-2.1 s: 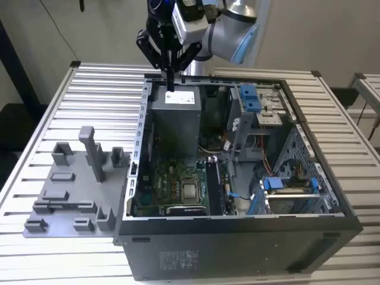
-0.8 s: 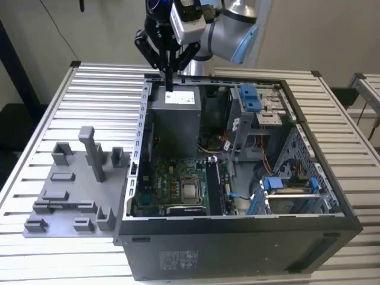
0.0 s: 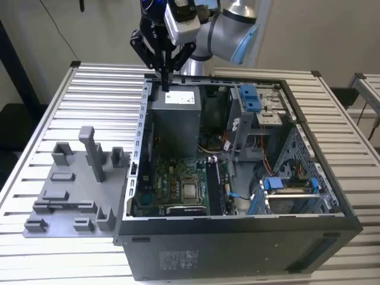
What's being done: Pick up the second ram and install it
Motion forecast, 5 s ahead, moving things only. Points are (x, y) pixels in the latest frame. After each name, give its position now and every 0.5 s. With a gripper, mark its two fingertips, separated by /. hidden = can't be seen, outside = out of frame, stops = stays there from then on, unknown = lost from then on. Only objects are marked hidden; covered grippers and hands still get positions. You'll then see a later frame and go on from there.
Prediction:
robot gripper: (164, 91)/(167, 91) (163, 92)/(166, 92) (162, 92)/(165, 92) (161, 92)/(164, 92) (160, 93)/(163, 93) (159, 93)/(162, 93) (157, 94)/(160, 94) (154, 94)/(157, 94) (150, 94)/(153, 94) (145, 94)/(149, 94) (142, 94)/(145, 94)

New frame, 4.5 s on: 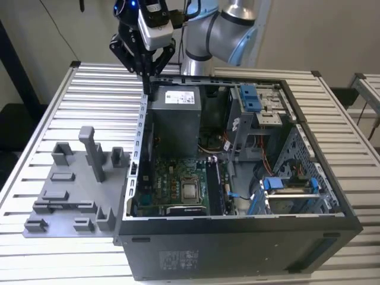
robot gripper: (145, 94)/(149, 94) (142, 94)/(145, 94) (139, 95)/(142, 95) (136, 95)/(139, 95) (133, 96)/(136, 96) (130, 97)/(134, 97) (128, 97)/(131, 97) (126, 98)/(130, 98) (124, 98)/(128, 98) (123, 99)/(126, 99) (121, 99)/(124, 99)

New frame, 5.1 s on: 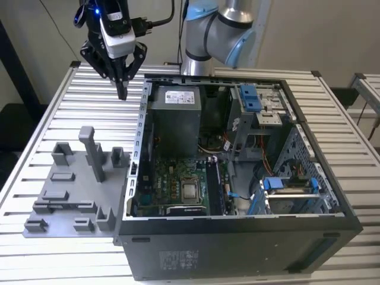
robot gripper: (121, 99)/(124, 99) (118, 100)/(121, 100) (114, 100)/(118, 100) (110, 100)/(114, 100) (106, 100)/(110, 100) (103, 100)/(106, 100) (101, 100)/(104, 100) (99, 100)/(102, 100) (96, 100)/(99, 100) (93, 100)/(97, 101) (91, 101)/(94, 101)

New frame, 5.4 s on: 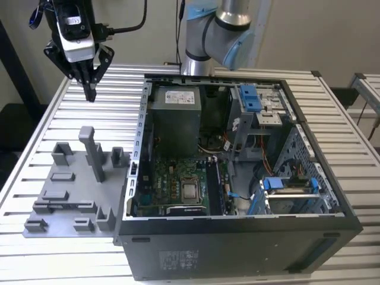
robot gripper: (88, 101)/(92, 102) (84, 101)/(88, 102) (79, 101)/(83, 102) (72, 101)/(75, 102) (65, 101)/(69, 102) (60, 101)/(64, 102) (57, 102)/(61, 102) (55, 105)/(58, 106) (52, 110)/(56, 111) (49, 118)/(52, 118) (45, 125)/(49, 126)

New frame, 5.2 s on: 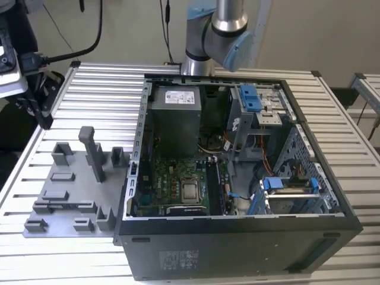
robot gripper: (44, 128)/(47, 129) (42, 133)/(46, 134) (41, 135)/(45, 136) stops

